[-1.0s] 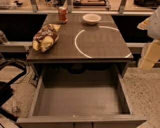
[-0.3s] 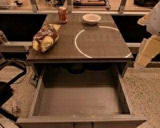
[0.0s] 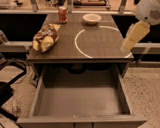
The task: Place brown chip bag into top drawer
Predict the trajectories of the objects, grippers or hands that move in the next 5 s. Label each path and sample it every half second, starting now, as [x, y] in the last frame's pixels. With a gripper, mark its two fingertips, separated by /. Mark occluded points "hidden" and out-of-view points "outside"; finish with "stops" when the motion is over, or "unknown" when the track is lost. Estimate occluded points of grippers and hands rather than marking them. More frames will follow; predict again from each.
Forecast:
robot gripper: [124, 50]/[131, 11] [106, 25]/[122, 0] [101, 13]/[120, 0] [93, 11]/[115, 2] [72, 18]/[98, 10] [54, 23]/[83, 17] [39, 28]/[69, 25] [34, 38]/[63, 33] [33, 42]/[59, 37] [35, 42]/[56, 38] [36, 41]/[54, 37]

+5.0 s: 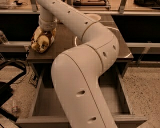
brown chip bag: [44, 39] [44, 39] [50, 37] [60, 37] [71, 42] [92, 56] [104, 67] [104, 71] [101, 76] stops
robot gripper: [36, 41]/[54, 37] [36, 41]/[54, 37] [43, 39]/[59, 35] [53, 39]/[66, 35] [61, 45]/[71, 40] [83, 58]/[89, 51] [98, 73]/[100, 64] [98, 77]/[101, 69] [97, 82]/[100, 73] [97, 82]/[100, 73] [97, 82]/[99, 72]

